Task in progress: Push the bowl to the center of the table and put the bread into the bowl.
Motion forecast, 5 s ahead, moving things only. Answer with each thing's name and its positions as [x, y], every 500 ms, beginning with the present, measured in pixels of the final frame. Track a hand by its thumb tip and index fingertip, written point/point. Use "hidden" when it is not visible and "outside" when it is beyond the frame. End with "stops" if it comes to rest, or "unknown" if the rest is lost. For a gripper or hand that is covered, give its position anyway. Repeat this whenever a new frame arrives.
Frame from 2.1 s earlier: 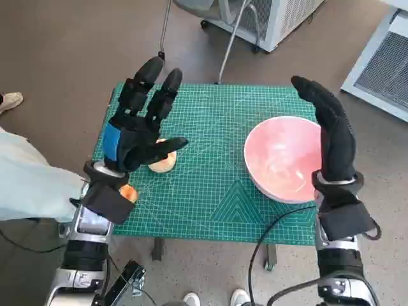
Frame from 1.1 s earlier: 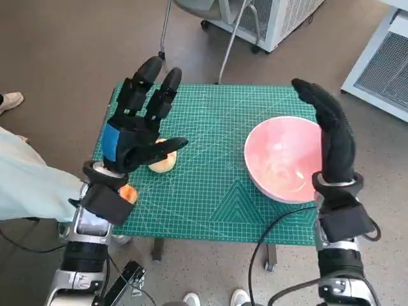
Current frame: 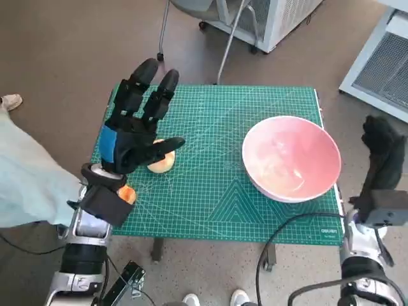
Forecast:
pink bowl: [293, 159] [292, 159] [285, 156] [268, 152] [247, 150] [237, 151] stops
left robot hand: [184, 141]/[175, 71] [182, 141]/[173, 72] [178, 144]/[168, 73] [170, 148]/[158, 77] [162, 150]/[148, 80] [158, 153]/[141, 83] [150, 155]/[133, 87] [122, 157]/[108, 91] [102, 163]/[98, 99] [97, 180]/[107, 122] [99, 202]/[124, 154]
right robot hand: [405, 136]/[376, 117] [388, 131]/[363, 118] [369, 125]/[344, 116] [350, 116]/[326, 107] [324, 104]/[301, 100] [306, 98]/[285, 98] [305, 95]/[284, 90] [317, 89]/[294, 60] [315, 93]/[286, 59] [306, 99]/[273, 68] [298, 102]/[266, 72]

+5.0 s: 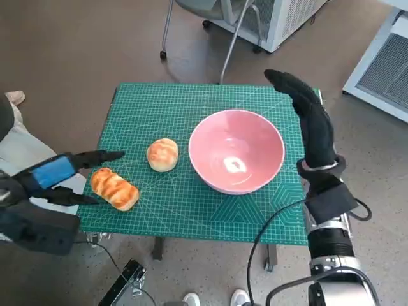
long striped bread roll: [113, 190] [113, 190] [113, 190] [111, 182] [109, 187] [136, 154] [162, 121] [202, 124] [229, 135] [233, 149] [235, 160]
left robot hand: [99, 202]/[124, 154] [102, 204]/[127, 161] [108, 207]/[135, 168] [110, 197]/[133, 169] [105, 200]/[129, 181] [129, 170]/[157, 144] [153, 140]/[184, 106] [194, 142]/[227, 114] [220, 151]/[252, 128] [224, 156]/[258, 129] [214, 153]/[251, 115]
right robot hand: [298, 102]/[266, 72] [301, 101]/[268, 71] [302, 102]/[270, 73] [305, 104]/[275, 74] [303, 106]/[275, 76] [304, 108]/[275, 78] [304, 109]/[276, 79] [308, 112]/[280, 81] [313, 114]/[286, 83] [318, 114]/[291, 84] [317, 115]/[290, 84]

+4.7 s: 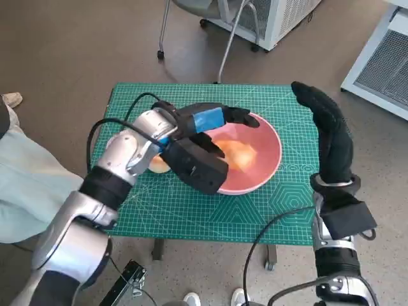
long striped bread roll: [232, 154] [237, 164] stops
round bread bun: [161, 156] [161, 156] [161, 156] [161, 156] [161, 156] [161, 156] [161, 156] [155, 152] [148, 147] [154, 119] [180, 99]
left robot hand: [224, 156]/[259, 125] [208, 151]/[246, 109] [184, 153]/[218, 110] [160, 155]/[190, 110] [136, 157]/[162, 111] [144, 162]/[172, 124] [152, 166]/[183, 138] [148, 159]/[177, 141] [142, 150]/[167, 142] [148, 124]/[171, 111] [179, 110]/[198, 95]
right robot hand: [319, 115]/[293, 84] [316, 115]/[289, 84] [312, 114]/[285, 83] [309, 113]/[282, 82] [305, 112]/[279, 81] [311, 112]/[284, 81] [316, 112]/[290, 82] stops

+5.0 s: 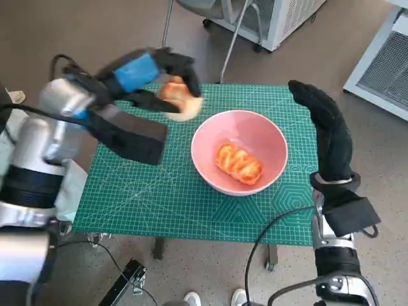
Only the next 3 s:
round bread bun: [180, 99] [223, 132] [231, 143] [237, 148] [242, 144] [247, 143] [247, 143]
left robot hand: [179, 110]/[198, 95] [221, 142]/[241, 133] [224, 153]/[253, 133] [225, 159]/[260, 133] [223, 157]/[257, 129] [204, 138]/[224, 98] [182, 131]/[187, 77]
right robot hand: [317, 113]/[289, 82] [315, 113]/[288, 82] [318, 113]/[291, 83] [320, 113]/[293, 82] [319, 111]/[293, 80] [320, 102]/[293, 71] [322, 94]/[293, 59]

